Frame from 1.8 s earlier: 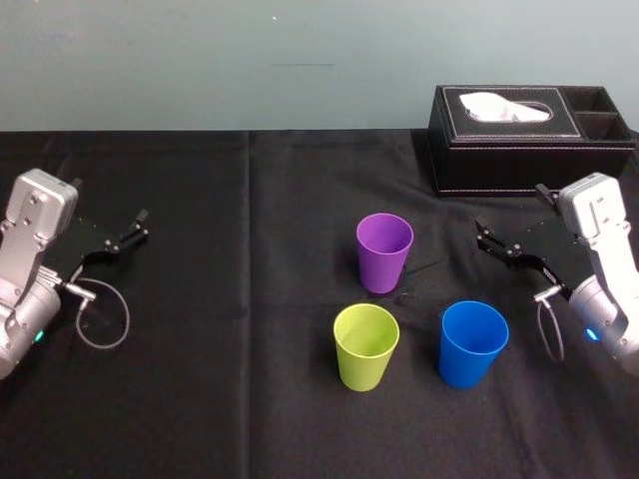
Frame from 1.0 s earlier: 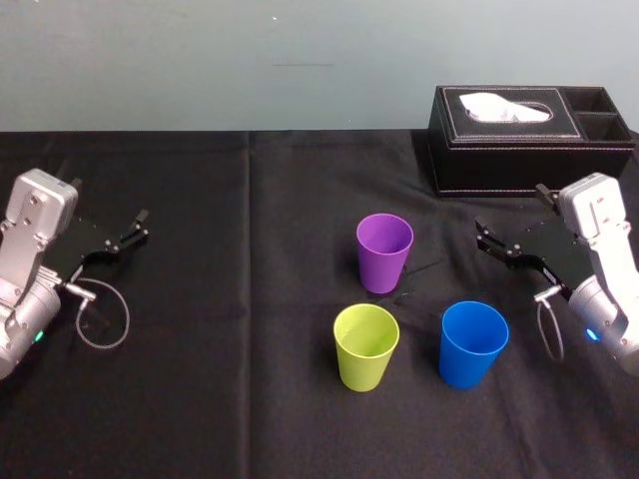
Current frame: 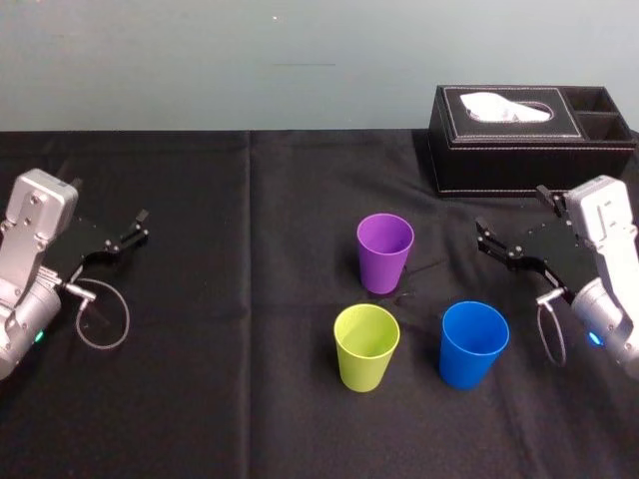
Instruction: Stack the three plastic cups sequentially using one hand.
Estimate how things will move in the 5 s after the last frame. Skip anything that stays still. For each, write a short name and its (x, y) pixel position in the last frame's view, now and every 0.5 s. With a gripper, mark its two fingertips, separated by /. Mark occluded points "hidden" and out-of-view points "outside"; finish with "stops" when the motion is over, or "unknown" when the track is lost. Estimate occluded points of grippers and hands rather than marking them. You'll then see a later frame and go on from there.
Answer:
robot's right gripper: (481, 220)/(536, 192) (507, 232)/(564, 204) (516, 288)/(565, 252) (501, 358)/(545, 310) (481, 367)/(521, 321) (469, 377)/(508, 330) (450, 368)/(489, 322) (440, 355)/(479, 312) (444, 351)/(474, 316) stops

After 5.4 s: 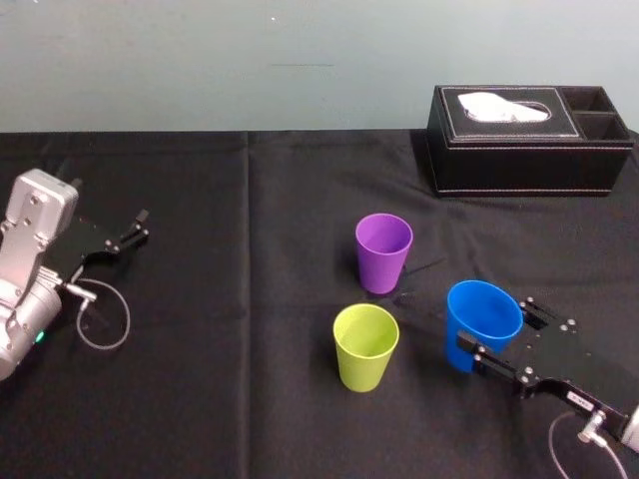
blue plastic cup: (480, 325) (474, 271) (463, 220) (429, 194) (404, 194) (393, 203) (390, 209) (388, 224) (385, 244) stops
robot's right gripper: (457, 334)/(489, 302) (460, 278)/(495, 248) (440, 224)/(475, 195) (407, 191)/(441, 165) (382, 196)/(415, 171) (372, 207)/(403, 182) (370, 213)/(401, 189) (370, 213)/(401, 188) (366, 218)/(408, 184) (367, 216)/(409, 182) (390, 262)/(430, 220)

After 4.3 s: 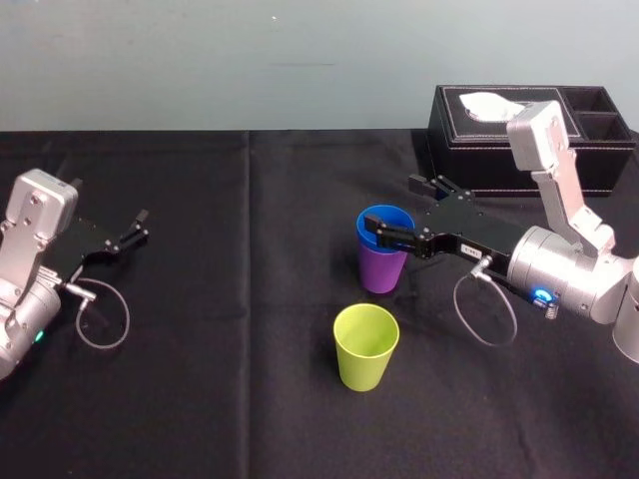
lime green plastic cup: (365, 346) (365, 346) (365, 346) (365, 346) (365, 346) (365, 346) (365, 346) (363, 347) (362, 347) (365, 343) (396, 316)
robot's right gripper: (366, 218)/(408, 184) (379, 222)/(422, 186) (412, 319)/(447, 272) (405, 383)/(436, 333) (377, 392)/(407, 341) (361, 382)/(391, 332) (342, 370)/(372, 319) (340, 367)/(367, 321) (343, 362)/(365, 324) (343, 361)/(366, 324) (370, 331)/(399, 295)

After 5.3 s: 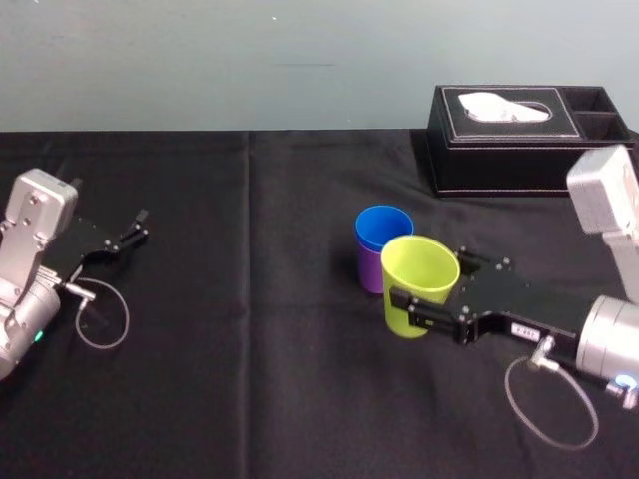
lime green plastic cup: (417, 284) (422, 226) (408, 197) (400, 198) (393, 199) (389, 200) (388, 216) (385, 237) stops
robot's right gripper: (393, 292)/(425, 259) (397, 235)/(432, 204) (384, 201)/(418, 173) (371, 198)/(404, 171) (368, 202)/(399, 177) (368, 205)/(399, 180) (368, 205)/(399, 180) (363, 210)/(406, 176) (385, 183)/(432, 148) (458, 173)/(514, 136) (488, 210)/(544, 179)

